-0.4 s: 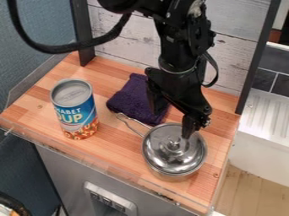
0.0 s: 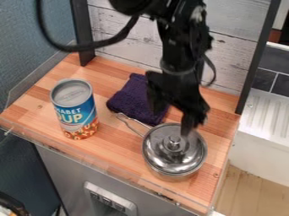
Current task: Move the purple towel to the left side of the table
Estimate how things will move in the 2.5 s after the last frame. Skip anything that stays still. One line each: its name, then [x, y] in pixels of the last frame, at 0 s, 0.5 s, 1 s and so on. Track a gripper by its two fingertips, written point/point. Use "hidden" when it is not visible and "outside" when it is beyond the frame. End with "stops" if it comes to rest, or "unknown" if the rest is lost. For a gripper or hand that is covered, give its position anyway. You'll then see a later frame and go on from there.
purple towel: [140, 99] [140, 99] [140, 99] [132, 94] [109, 87] [92, 88]
black robot gripper: [156, 112]/[185, 135] [146, 97]/[175, 112] [139, 95]/[167, 107] [131, 96]/[156, 106] [104, 88]/[129, 97] [88, 89]/[112, 98]

